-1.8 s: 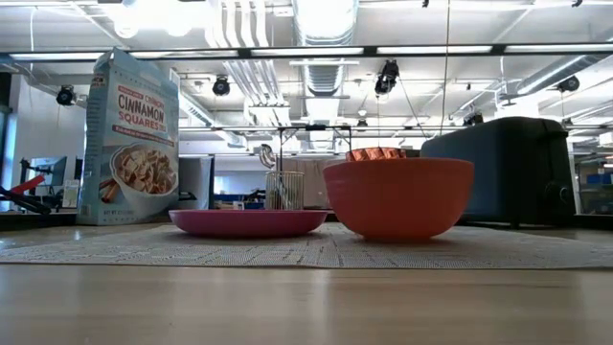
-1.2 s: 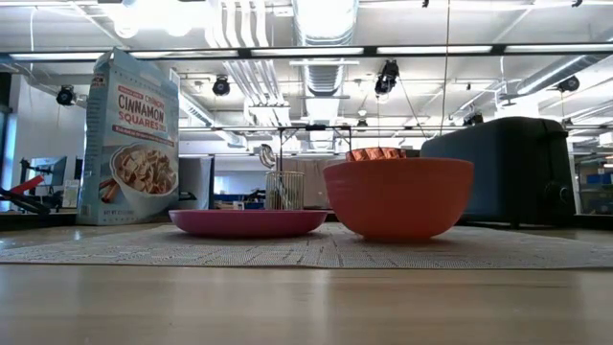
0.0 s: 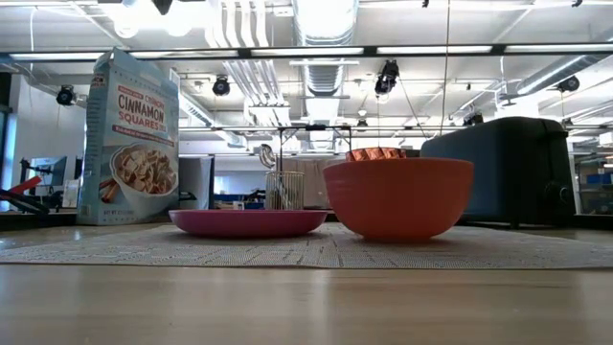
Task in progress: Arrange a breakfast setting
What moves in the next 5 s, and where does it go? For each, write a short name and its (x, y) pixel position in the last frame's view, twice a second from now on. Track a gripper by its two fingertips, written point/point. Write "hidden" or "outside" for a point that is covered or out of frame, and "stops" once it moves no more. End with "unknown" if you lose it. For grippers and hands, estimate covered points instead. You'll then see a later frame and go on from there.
robot's left gripper: (161, 15)/outside (189, 69)/(171, 64) (208, 88)/(210, 83) (182, 107)/(195, 106) (160, 148)/(174, 141) (109, 139)/(128, 136) (95, 145)/(112, 144) (94, 150)/(110, 145) (104, 132)/(120, 126) (99, 137)/(117, 132) (98, 134)/(113, 132)
robot's right gripper: outside (580, 2)/(564, 26) (440, 45)/(438, 52) (472, 58)/(470, 65) (433, 71)/(429, 75) (421, 102)/(420, 103) (420, 105)/(419, 107) stops

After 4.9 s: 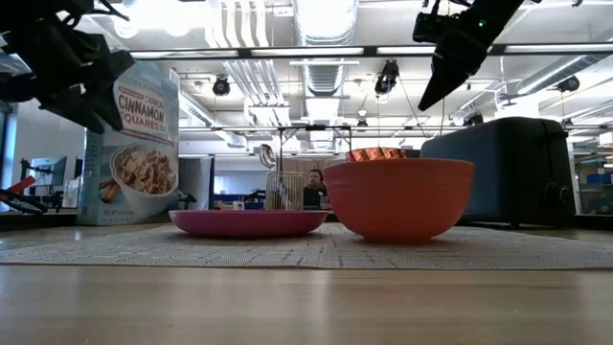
light blue cereal bag: (130, 142) (130, 142) (130, 142) (130, 146) (132, 150) (133, 153) (134, 153) (135, 154) (134, 149) (136, 145) (138, 143)
robot's left gripper: (104, 131)/(120, 128) (90, 134)/(108, 134) (76, 146)/(112, 150) (87, 164)/(124, 167) (104, 160)/(139, 160) (102, 172)/(136, 176) (113, 171)/(144, 178) (112, 178)/(142, 187) (101, 174)/(128, 185) (90, 175)/(117, 185) (76, 173)/(112, 184)

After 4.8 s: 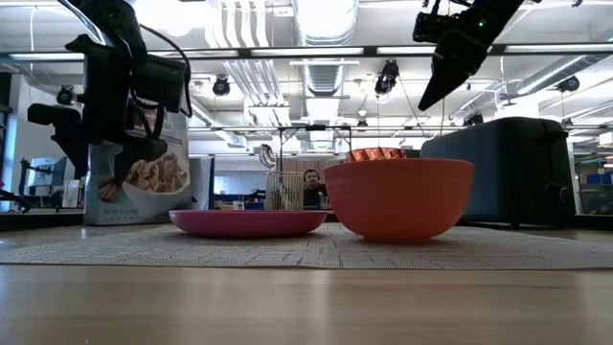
light blue cereal bag: (137, 144) (139, 143) (139, 143) (140, 143) (147, 143) (164, 142) (167, 140) (166, 141) (165, 142) (171, 141) (172, 141)
robot's left gripper: (86, 175)/(117, 185) (63, 168)/(103, 182) (66, 176)/(107, 186) (73, 179)/(114, 187) (88, 190)/(127, 195) (116, 190)/(154, 192) (107, 191)/(148, 192) (98, 173)/(145, 177) (111, 162)/(154, 168) (131, 166)/(172, 174) (138, 175)/(179, 181)

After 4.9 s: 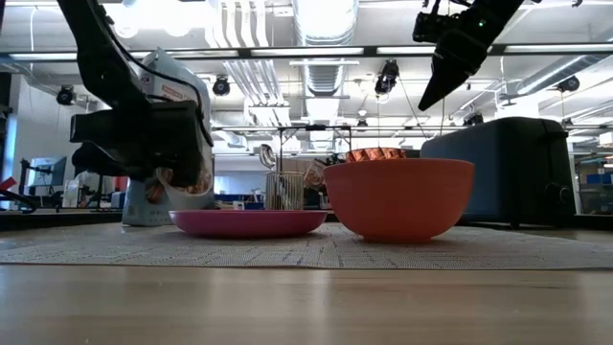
light blue cereal bag: (172, 141) (171, 142) (177, 142) (178, 142) (178, 142) (178, 133) (178, 117) (177, 102) (172, 72) (153, 57) (156, 46)
robot's left gripper: (138, 174)/(179, 180) (142, 178)/(176, 181) (154, 177)/(184, 181) (159, 178)/(182, 181) (159, 182)/(184, 184) (164, 181)/(184, 183) (154, 159)/(174, 161) (148, 116)/(165, 118) (138, 77)/(150, 71) (103, 58)/(101, 42) (94, 1)/outside

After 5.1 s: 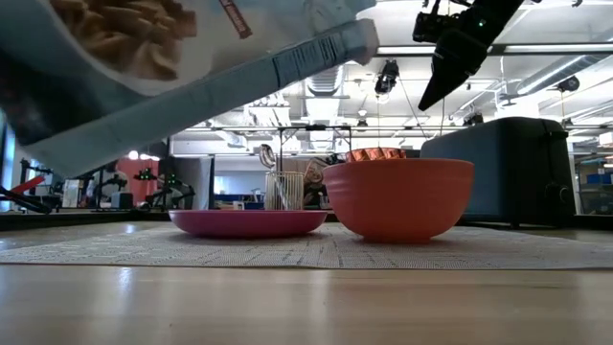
light blue cereal bag: (158, 43) (168, 53) (174, 59) (187, 47) (206, 31) (246, 16) (268, 9) (279, 10) (285, 16) (285, 19) (272, 25)
robot's left gripper: outside (98, 15)/outside (118, 31)/(92, 1) (130, 20)/outside (143, 4)/outside outside outside outside outside stops

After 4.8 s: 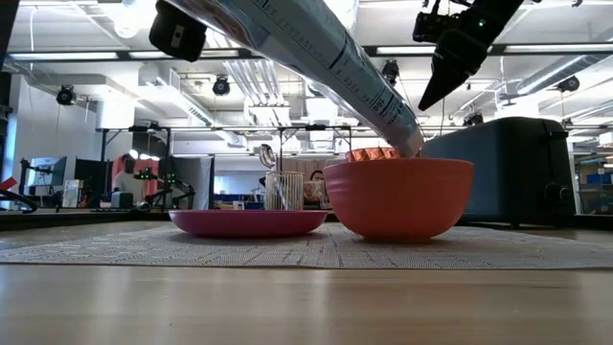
light blue cereal bag: (285, 19) (252, 34) (218, 50) (196, 68) (198, 72) (210, 76) (209, 73) (193, 80) (157, 97) (133, 95) (102, 89)
pink plate: (248, 222) (248, 222) (248, 222) (248, 222) (248, 222) (248, 222) (248, 222) (253, 222) (256, 221) (256, 221) (262, 222)
orange bowl: (398, 197) (398, 197) (398, 197) (398, 197) (398, 197) (398, 197) (398, 197) (398, 197) (398, 197) (398, 197) (411, 198)
robot's left gripper: outside outside (150, 11)/outside (141, 32)/outside (147, 41)/(133, 6) (149, 40)/(130, 11) (155, 42)/(145, 23) (149, 64)/(151, 50) (109, 58)/(110, 41) (68, 69)/(66, 52) outside

